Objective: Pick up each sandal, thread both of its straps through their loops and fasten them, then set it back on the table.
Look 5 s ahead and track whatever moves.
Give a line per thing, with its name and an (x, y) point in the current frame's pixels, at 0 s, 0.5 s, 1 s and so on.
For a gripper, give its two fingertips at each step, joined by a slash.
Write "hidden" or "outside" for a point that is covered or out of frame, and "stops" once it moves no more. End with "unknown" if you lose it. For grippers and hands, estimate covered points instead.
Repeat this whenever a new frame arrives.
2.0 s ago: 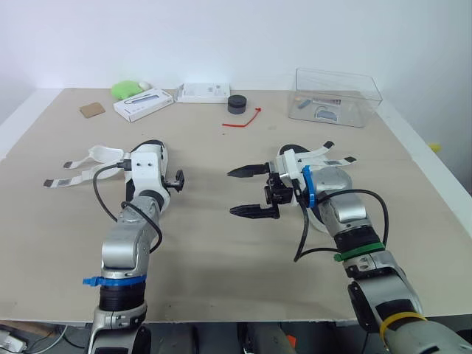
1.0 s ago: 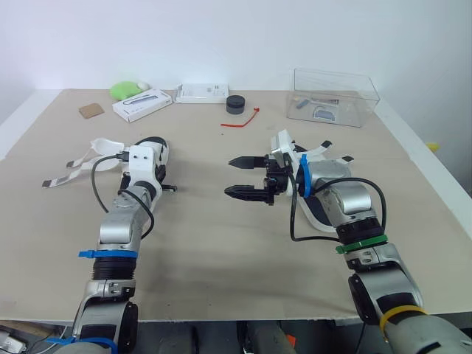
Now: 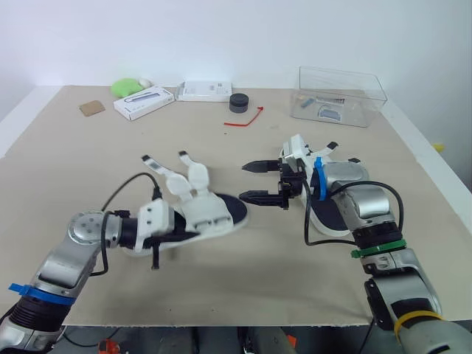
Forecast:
white sandal with black insole: (187, 219) (200, 230) (206, 235) (205, 235) (205, 235) (205, 235) (205, 235) (205, 234) (206, 234) (204, 231) (203, 229)
left gripper: (200, 234)/(195, 231) (204, 252)/(199, 248) (205, 259)/(201, 255) (199, 267)/(195, 247) (192, 270)/(188, 231) (198, 225)/(192, 209) (204, 181)/(196, 186) (208, 170)/(199, 184) (213, 159)/(201, 181) (214, 155)/(206, 169) (215, 150)/(210, 157)
right gripper: (242, 167)/(238, 196) (244, 174)/(241, 204) (244, 177)/(241, 207) (253, 186)/(250, 214) (263, 202)/(260, 225) (256, 221)/(253, 234) (249, 240)/(246, 243) (248, 239)/(246, 242) (247, 237)/(245, 240) stops

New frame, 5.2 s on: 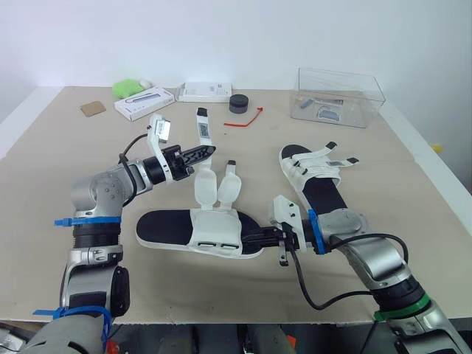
left gripper: (215, 148)/(212, 152) (221, 186)/(217, 184) (222, 206)/(216, 204) (215, 204)/(209, 209) (204, 220)/(203, 197) (199, 241)/(199, 202) (204, 256)/(196, 222) (208, 271)/(194, 243) (208, 266)/(199, 253) (207, 246)/(204, 247) (202, 200)/(199, 203)
right gripper: (243, 237)/(241, 240) (243, 230)/(241, 234) (242, 227)/(240, 232) (241, 226)/(239, 230) (240, 224)/(237, 229) (238, 224)/(236, 228) stops

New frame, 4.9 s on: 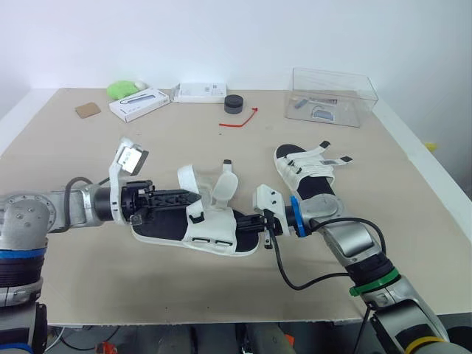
left gripper: (201, 197)/(198, 200) (206, 213)/(204, 215) (207, 214)/(204, 216) (207, 221)/(204, 222) (212, 222)/(209, 223) (212, 225)/(208, 225) (212, 227)/(208, 228) (210, 236)/(206, 236) (212, 239)/(207, 238) (217, 208)/(207, 196) (213, 229)/(205, 215)

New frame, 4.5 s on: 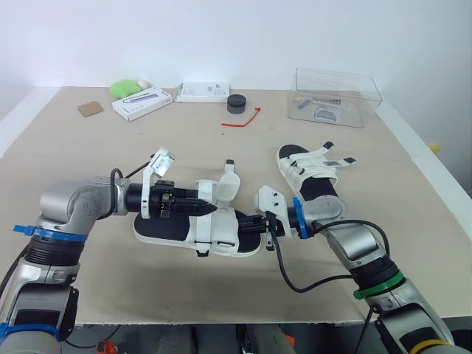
left gripper: (217, 208)/(207, 196) (213, 229)/(205, 215) (209, 250)/(202, 233) (189, 263)/(187, 229) (198, 286)/(191, 263) (202, 294)/(196, 281) (206, 302)/(202, 299) (202, 275)/(193, 289) (197, 240)/(181, 271) (221, 256)/(205, 282) (217, 254)/(212, 256)

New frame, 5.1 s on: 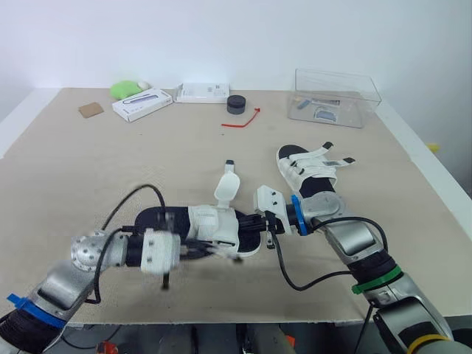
left gripper: (215, 253)/(212, 249) (216, 218)/(213, 218) (215, 198)/(211, 201) (210, 202)/(207, 205) (206, 197)/(200, 199) (214, 185)/(200, 177) (220, 203)/(209, 192) (225, 193)/(214, 188) (234, 174)/(223, 179) (251, 170)/(237, 175) (251, 163)/(240, 169)

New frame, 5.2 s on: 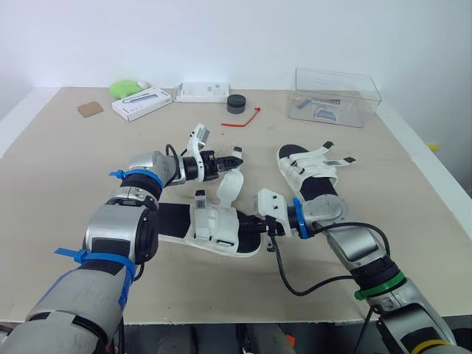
left gripper: (243, 161)/(239, 164) (246, 153)/(241, 156) (234, 192)/(233, 189) (226, 212)/(218, 221) (204, 252)/(198, 242) (193, 290)/(190, 259) (229, 290)/(217, 272) (228, 289)/(220, 272) (234, 282)/(229, 275) (232, 278)/(229, 277) (213, 232)/(209, 232)

